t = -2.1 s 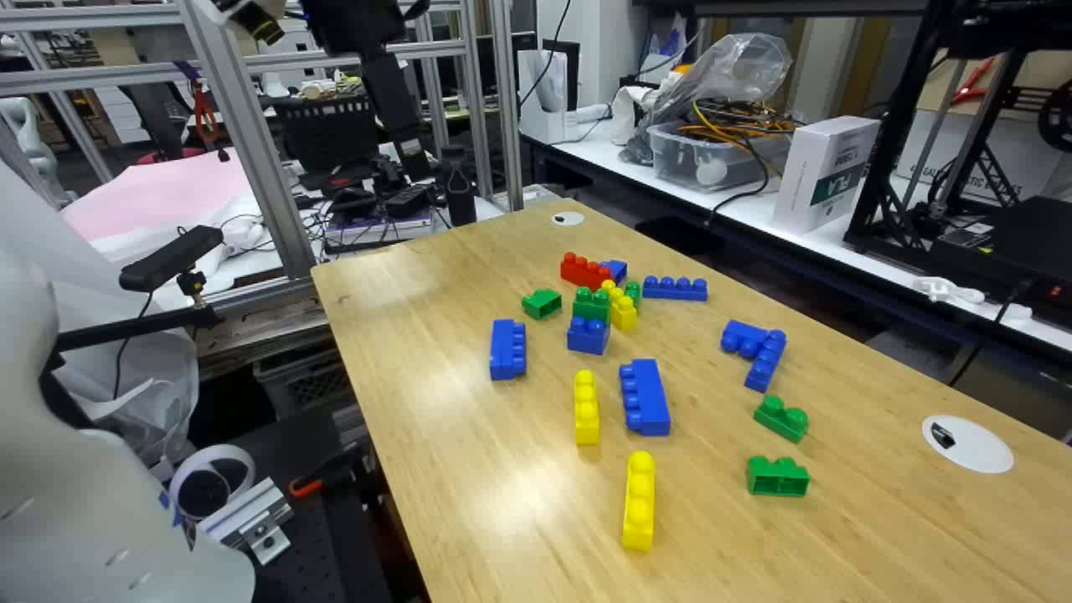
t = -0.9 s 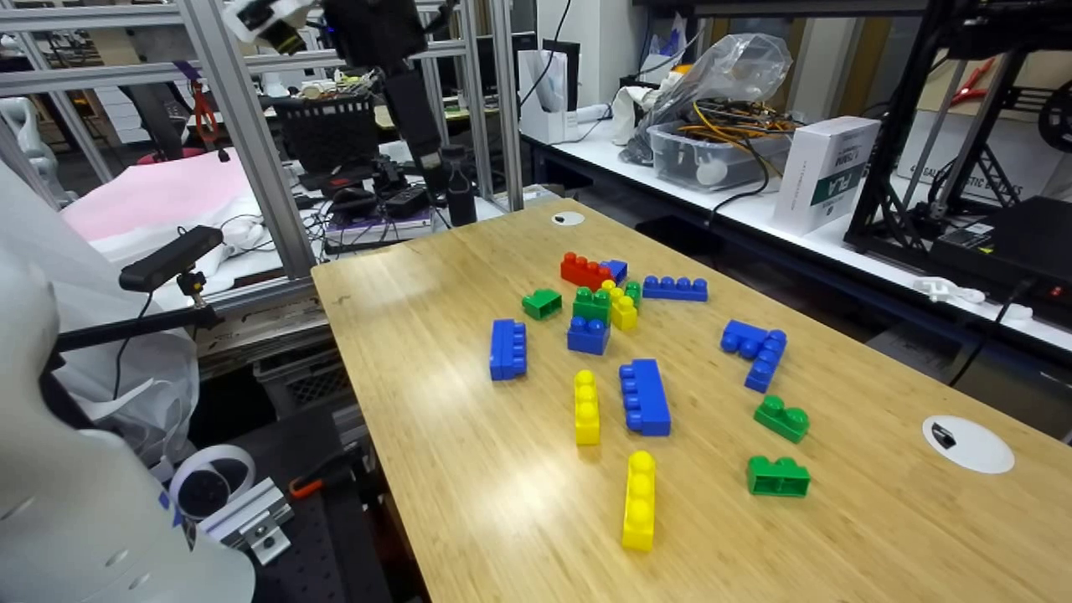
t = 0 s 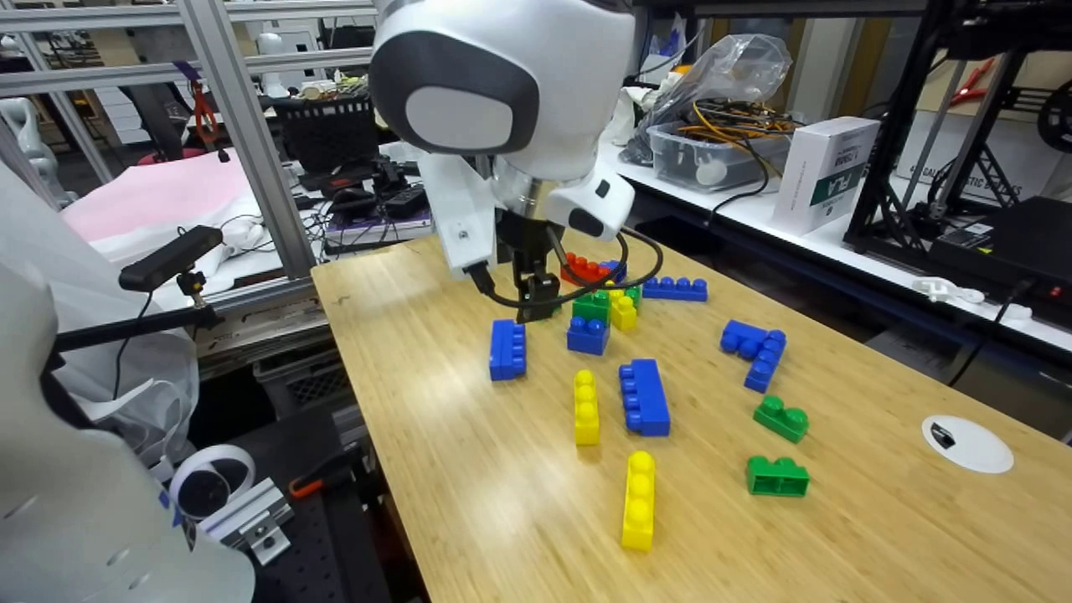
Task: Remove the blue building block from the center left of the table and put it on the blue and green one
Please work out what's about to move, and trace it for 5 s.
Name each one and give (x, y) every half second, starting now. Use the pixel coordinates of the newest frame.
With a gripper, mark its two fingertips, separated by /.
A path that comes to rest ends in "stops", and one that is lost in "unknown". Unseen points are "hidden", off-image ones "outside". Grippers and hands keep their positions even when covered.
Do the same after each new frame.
gripper: (527, 319)/(504, 265) (524, 364)/(509, 305) (529, 374)/(517, 316) (528, 375)/(516, 317) (527, 404)/(517, 346) (532, 400)/(522, 343) (529, 398)/(519, 341) (523, 388)/(513, 333) (522, 376)/(513, 322) (523, 379)/(516, 326) (513, 382)/(507, 329)

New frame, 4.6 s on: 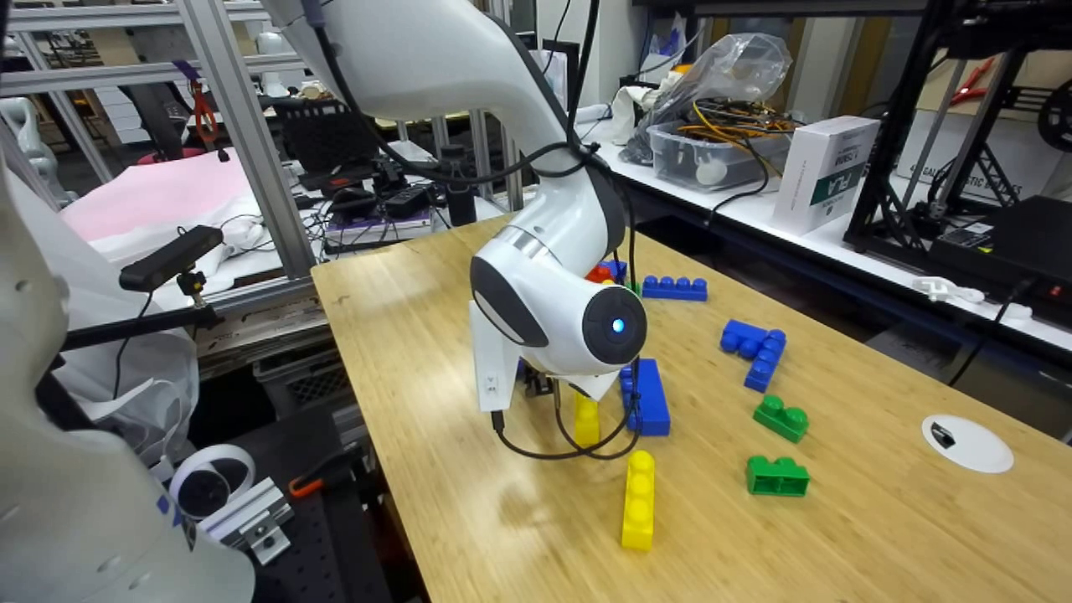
gripper: (523, 378)/(516, 326) (510, 383)/(503, 330) (509, 380)/(500, 328) (513, 373)/(503, 321) (516, 372)/(504, 321) (516, 375)/(505, 324) (519, 375)/(506, 325) (522, 372)/(509, 322) (522, 377)/(509, 327) (523, 375)/(512, 333) (521, 364)/(518, 349)

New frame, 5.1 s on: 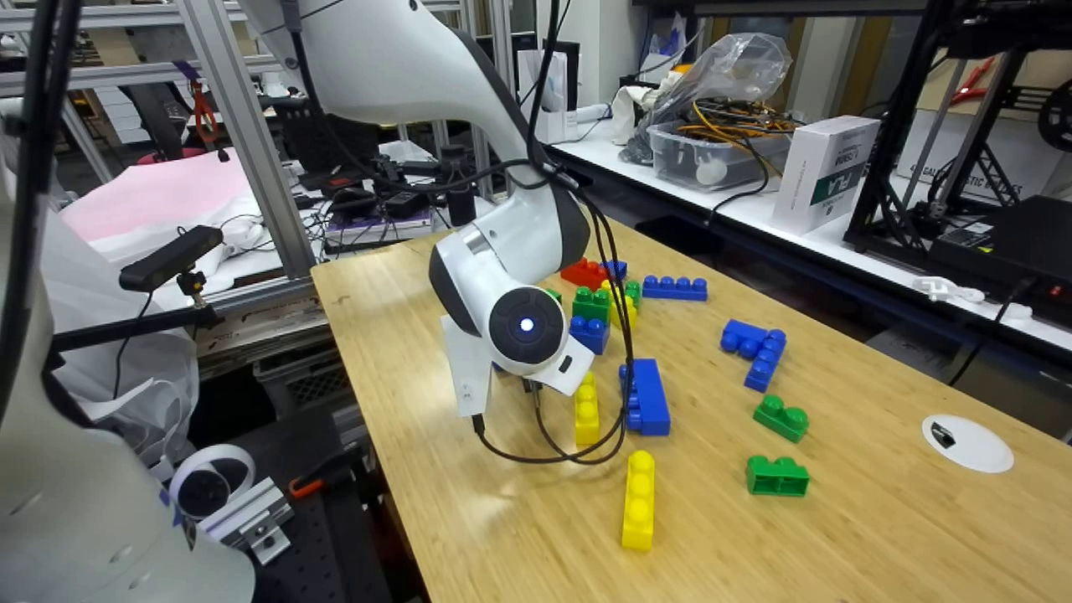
gripper: (522, 362)/(518, 349) (524, 353)/(523, 353) (522, 354)/(522, 354) (512, 338)/(512, 338) (505, 351)/(495, 330) (520, 358)/(497, 318) (525, 357)/(501, 319) (537, 342)/(513, 309) (537, 341)/(513, 311) (534, 350)/(513, 320) (532, 356)/(511, 326)

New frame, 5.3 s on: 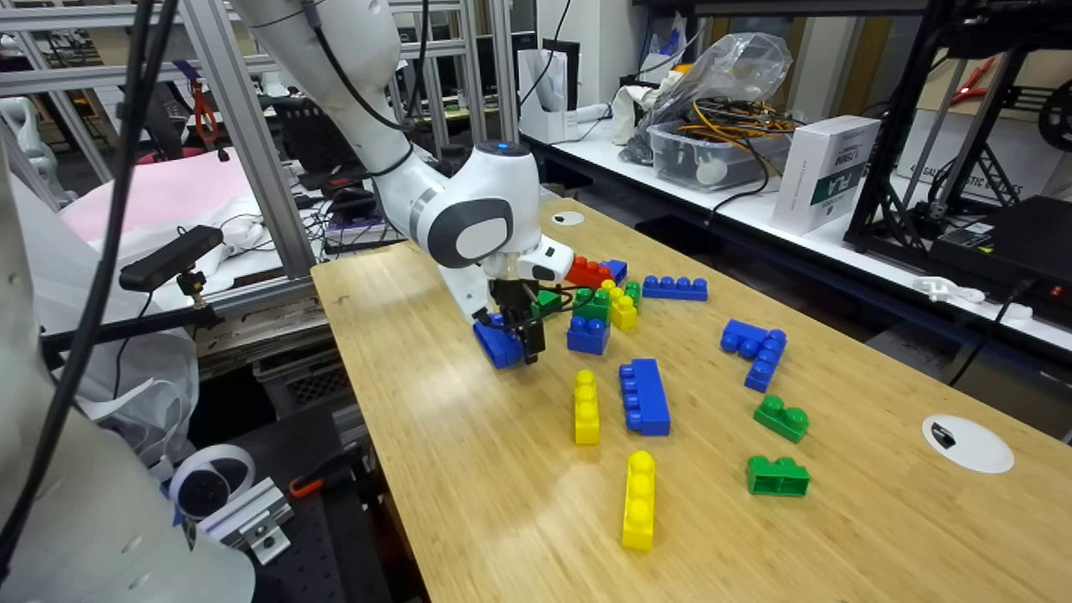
gripper: (531, 359)/(510, 329) (530, 361)/(509, 331) (530, 362)/(509, 332) (529, 363)/(509, 333) (530, 353)/(516, 334) (533, 351)/(519, 332) (539, 323)/(525, 304) (515, 320)/(499, 301) (501, 340)/(473, 314) (501, 354)/(455, 333) (516, 337)/(459, 328)

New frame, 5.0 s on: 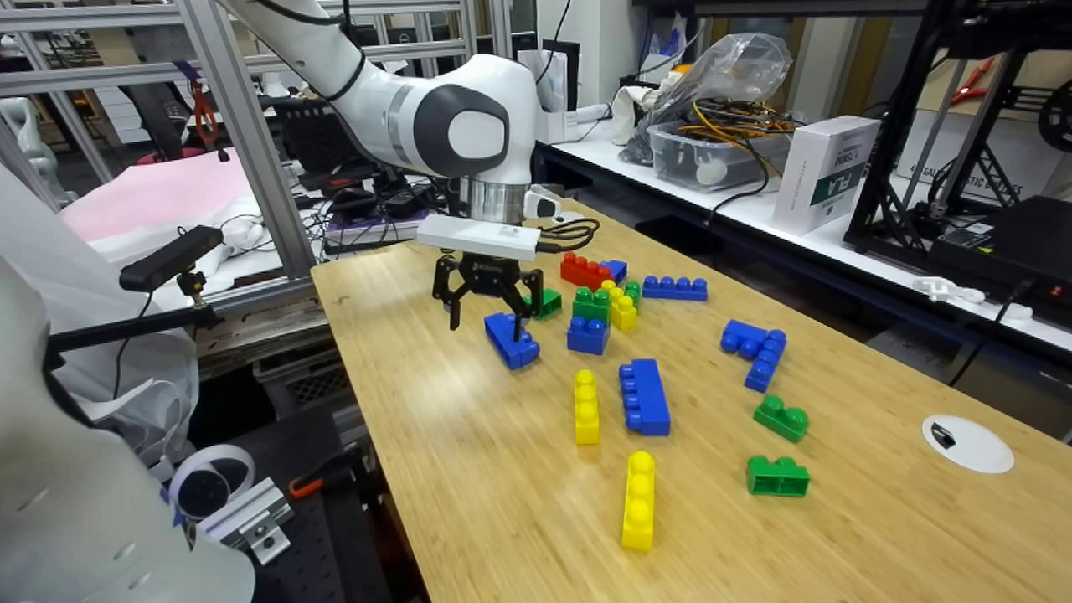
gripper: (516, 337)/(459, 328) (518, 337)/(460, 329) (517, 338)/(460, 329) (517, 338)/(459, 329) (517, 338)/(459, 329) (530, 311)/(472, 308) (538, 300)/(482, 309) (532, 319)/(481, 334) (538, 322)/(491, 341) (554, 325)/(510, 347) (550, 332)/(508, 352)

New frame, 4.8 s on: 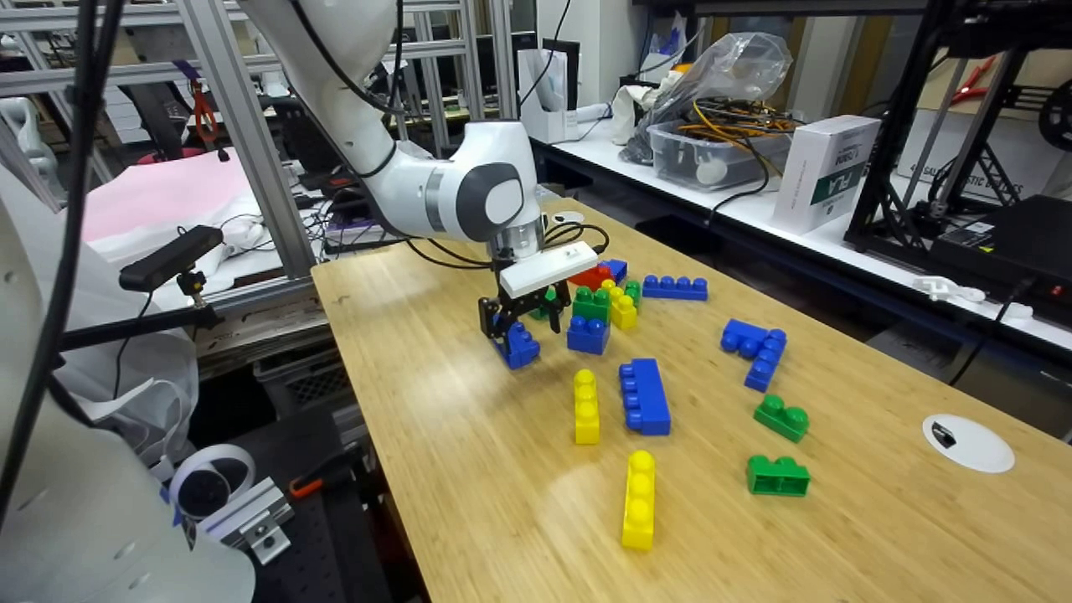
long blue building block: (511, 340) (512, 340) (516, 339) (518, 337) (520, 326) (523, 301) (524, 292) (523, 304) (521, 323) (529, 338) (540, 350)
gripper: (552, 330)/(509, 351) (548, 336)/(505, 356) (546, 339)/(506, 358) (540, 344)/(512, 357) (543, 338)/(515, 351) (549, 307)/(516, 318) (541, 298)/(506, 307) (551, 308)/(516, 319) (525, 328)/(495, 339) (523, 335)/(497, 348) (530, 350)/(507, 363)

